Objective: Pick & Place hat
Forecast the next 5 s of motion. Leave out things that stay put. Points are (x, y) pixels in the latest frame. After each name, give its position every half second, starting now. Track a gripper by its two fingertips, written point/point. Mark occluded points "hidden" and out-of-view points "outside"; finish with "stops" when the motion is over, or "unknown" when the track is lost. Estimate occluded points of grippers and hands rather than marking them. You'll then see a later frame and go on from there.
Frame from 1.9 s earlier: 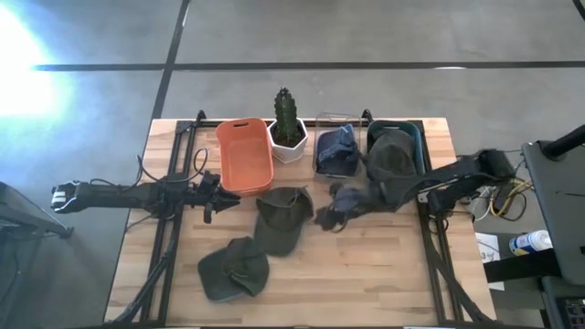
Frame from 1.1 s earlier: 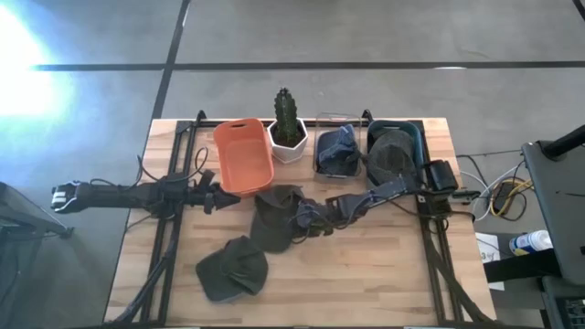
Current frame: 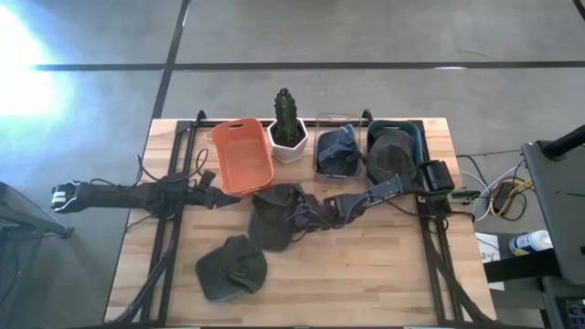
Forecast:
dark green cap: (276, 216) (273, 213) (269, 203) (266, 185) (262, 180) (267, 177) (266, 175) (260, 174) (244, 156) (229, 141) (241, 152)
robot's left gripper: (240, 200)/(240, 200) (240, 202)/(240, 201) (239, 202)/(238, 201) (238, 201)/(238, 201) (240, 193)/(240, 195) (237, 193)/(237, 195) (241, 187)/(242, 191) (243, 189)/(244, 192) (227, 173)/(227, 174) (200, 148)/(200, 148) (226, 170)/(227, 170)
robot's right gripper: (288, 226)/(294, 226) (285, 216)/(286, 216) (287, 204)/(287, 204) (287, 188)/(287, 188) (284, 186)/(284, 186) (288, 183)/(289, 183) (287, 181)/(287, 181) (281, 180)/(281, 180) (279, 182)/(286, 180) (282, 182)/(291, 179) (283, 181)/(291, 179)

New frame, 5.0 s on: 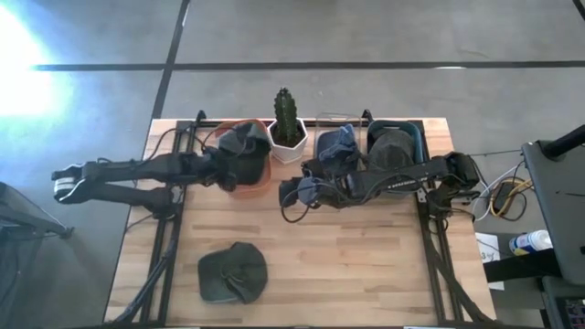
dark green cap: (243, 154) (241, 158) (240, 163) stops
dark green cap: (233, 273) (233, 273) (233, 273) (233, 273) (233, 273) (233, 273) (233, 273) (233, 273) (237, 267) (238, 247) (230, 191)
robot's left gripper: (227, 170)/(227, 170) (227, 175)/(228, 175) (218, 168)/(219, 169) (215, 165)/(223, 168) (218, 198)/(220, 207) (214, 227)/(215, 238) (221, 239)/(221, 250) (223, 249)/(222, 259) (219, 256)/(219, 259) (226, 246)/(226, 247) (228, 211)/(228, 212)
robot's right gripper: (283, 181)/(292, 179) (286, 183)/(295, 180) (286, 183)/(295, 180) (287, 181)/(295, 179) (285, 187)/(294, 184) (284, 200)/(292, 197) (286, 214)/(294, 210) (286, 215)/(294, 211) (286, 215)/(294, 210) (285, 205)/(293, 200) (279, 185)/(287, 180)

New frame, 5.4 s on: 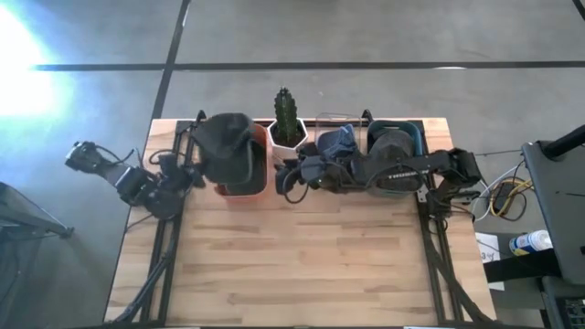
dark green cap: (224, 147) (234, 151) (237, 160) (239, 165) stops
robot's left gripper: (209, 162)/(209, 162) (216, 157)/(216, 157) (222, 164)/(223, 164) (227, 170)/(227, 171) (222, 171)/(231, 174) (219, 166)/(227, 171) (222, 194)/(222, 203) (226, 207)/(221, 215) (234, 206)/(231, 213) (234, 199)/(232, 205) (230, 203)/(226, 213)
robot's right gripper: (275, 165)/(283, 162) (278, 154)/(286, 150) (279, 155)/(287, 151) (280, 162)/(288, 158) (282, 169)/(289, 164) (290, 181)/(297, 175) (311, 175)/(315, 169) (357, 160)/(360, 157) (348, 177)/(351, 173) (354, 188)/(357, 184) (357, 189)/(359, 186)

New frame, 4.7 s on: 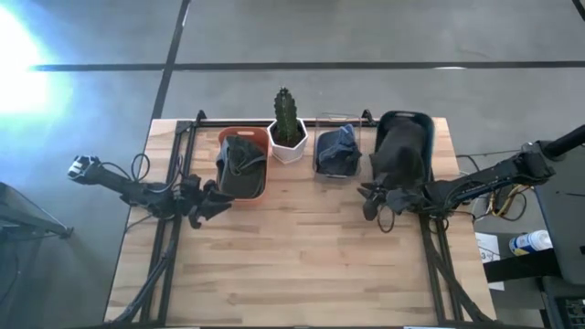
robot's left gripper: (234, 200)/(232, 206) (223, 201)/(219, 212) (230, 195)/(227, 205) stops
robot's right gripper: (356, 189)/(359, 185) (356, 189)/(359, 186) (356, 190)/(359, 186) (357, 189)/(359, 186) (357, 186)/(359, 184) (364, 183)/(364, 179) (376, 196)/(375, 191) (375, 200)/(374, 196) (371, 201)/(370, 197) stops

